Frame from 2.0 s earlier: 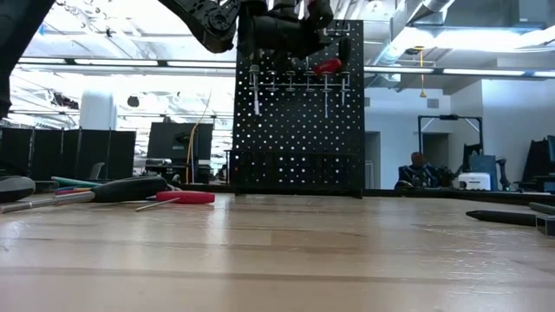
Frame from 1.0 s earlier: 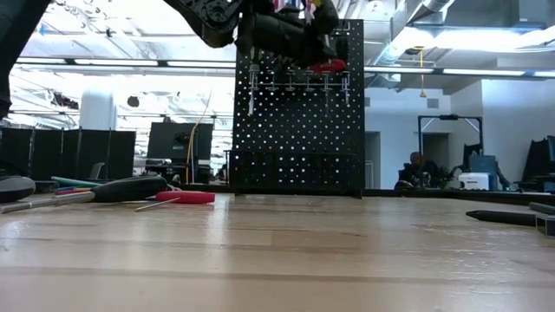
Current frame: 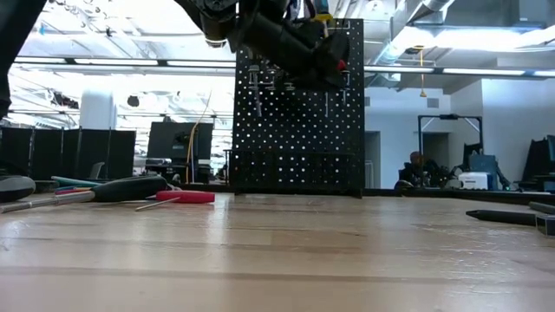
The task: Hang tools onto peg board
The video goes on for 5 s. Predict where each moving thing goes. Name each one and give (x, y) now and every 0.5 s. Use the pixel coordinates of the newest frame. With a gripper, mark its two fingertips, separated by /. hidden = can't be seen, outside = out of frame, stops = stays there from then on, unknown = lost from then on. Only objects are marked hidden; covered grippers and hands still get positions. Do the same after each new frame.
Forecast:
green-handled screwdriver: (323, 17) (323, 17) (324, 21) (324, 31) (324, 19) (325, 28) (326, 36) (326, 26) stops
robot's left gripper: (335, 88)/(344, 85) (319, 88)/(322, 88) (252, 129)/(253, 129) (252, 126)/(252, 126) (252, 125)/(253, 125) (254, 123)/(254, 123) stops
robot's right gripper: outside outside/(354, 0) (316, 26)/(318, 27) (312, 53)/(313, 53) outside (324, 39)/(324, 39) (322, 45)/(323, 45) (317, 7)/(322, 9) outside (320, 5)/(328, 17) (314, 14)/(319, 26)

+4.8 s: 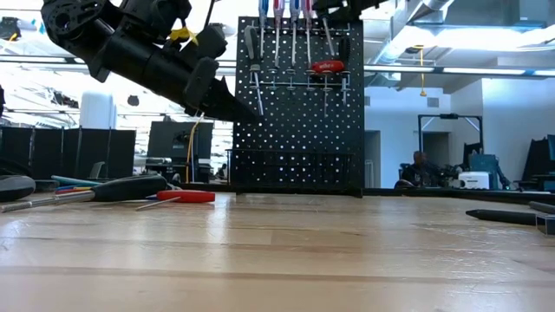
robot's right gripper: (314, 14)/(320, 27) (314, 11)/(317, 19) (315, 6)/(318, 13) outside outside outside outside (317, 21)/(321, 24) (322, 16)/(329, 21) (330, 4)/(338, 11) outside

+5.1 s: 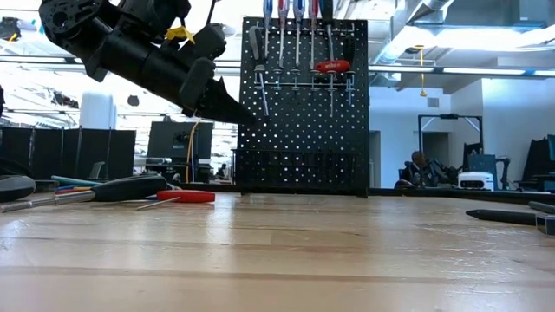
black-handled nut driver: (95, 194) (95, 194) (95, 194) (95, 194) (95, 194) (95, 194) (89, 190) (89, 188) (163, 110) (227, 63) (239, 81)
robot's left gripper: (254, 122)/(255, 122) (252, 126)/(253, 126) (256, 120)/(256, 120) (254, 125)/(254, 126) (211, 131)/(213, 135) (139, 166)/(140, 168) (140, 187)/(145, 188) (141, 192)/(142, 192) (197, 110)/(198, 105) (255, 27)/(255, 22) (266, 43)/(266, 40)
robot's right gripper: outside/(355, 5) (395, 30)/(395, 39) (363, 110)/(369, 119) (330, 145)/(339, 148) (332, 150)/(340, 152) (332, 150)/(340, 152) (332, 150)/(340, 152) (333, 151)/(341, 152) (333, 152)/(341, 153) (320, 118)/(328, 125) (256, 9)/(267, 29)

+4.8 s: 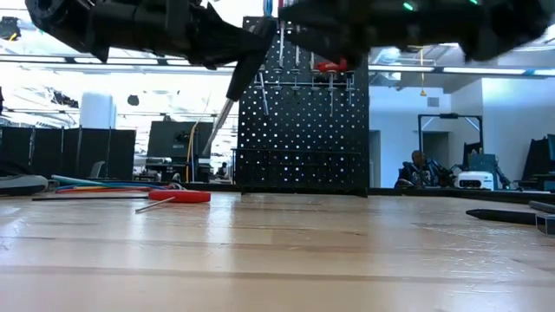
black-handled nut driver: (240, 81) (238, 81) (245, 71) (280, 32) (283, 14) (283, 26) (283, 35) (282, 42) (278, 61) stops
robot's left gripper: (266, 48)/(266, 45) (265, 38)/(265, 34) (264, 50)/(264, 46) (230, 108)/(230, 115) (228, 114)/(228, 122) (228, 114)/(228, 122) (228, 114)/(228, 121) (228, 114)/(228, 121) (228, 114)/(228, 122) (224, 115)/(221, 124) (173, 124)/(162, 132)
robot's right gripper: (277, 25)/(286, 46) (243, 17)/(254, 36) (251, 31)/(256, 37) outside outside outside (281, 7)/(286, 10) (281, 10)/(287, 15) (270, 27)/(277, 30) outside (314, 40)/(315, 44)

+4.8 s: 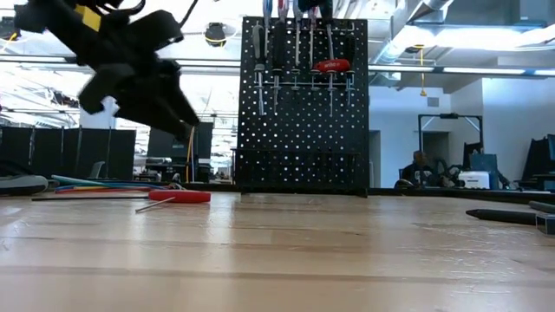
gray-handled nut driver: (13, 185) (12, 186) (11, 186) (12, 186) (15, 186) (17, 184) (76, 161) (150, 135) (203, 111) (243, 89) (264, 54)
robot's left gripper: (199, 122)/(188, 133) (105, 154)/(102, 154) outside outside (33, 146)/(33, 152) (15, 172)/(16, 183) (58, 190)/(58, 194) (164, 155)/(164, 153) (244, 58)/(243, 52) (261, 53)/(259, 49) (261, 52)/(260, 47)
robot's right gripper: (303, 12)/(304, 16) (297, 85)/(299, 89) (277, 149)/(280, 148) (276, 141)/(278, 141) (274, 140)/(277, 140) (274, 139)/(277, 139) (274, 139)/(277, 139) (288, 148)/(292, 149) (266, 58)/(276, 76) (252, 20)/(257, 43) (244, 33)/(247, 43)

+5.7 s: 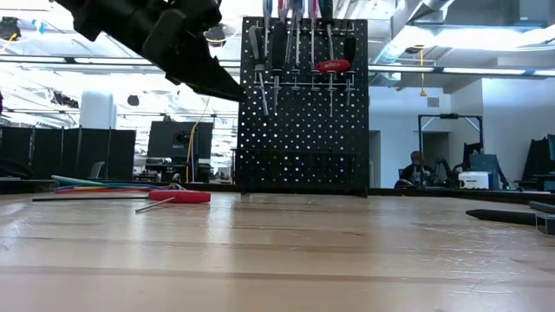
gray-handled nut driver: (294, 5) (300, 24) (300, 44) (298, 64) stops
robot's left gripper: (245, 98)/(242, 94) (244, 98)/(240, 93) (245, 97)/(240, 92) (245, 97)/(240, 92) (244, 98)/(239, 93) (233, 101)/(229, 101) (214, 122)/(205, 129) (205, 136)/(189, 143) (175, 168)/(151, 174) (173, 183)/(151, 188) (182, 203)/(161, 213)
robot's right gripper: outside outside (299, 14)/(305, 17) (298, 18)/(310, 25) outside/(301, 0) (310, 21)/(314, 24) (327, 102)/(331, 109) (305, 148)/(313, 149) stops

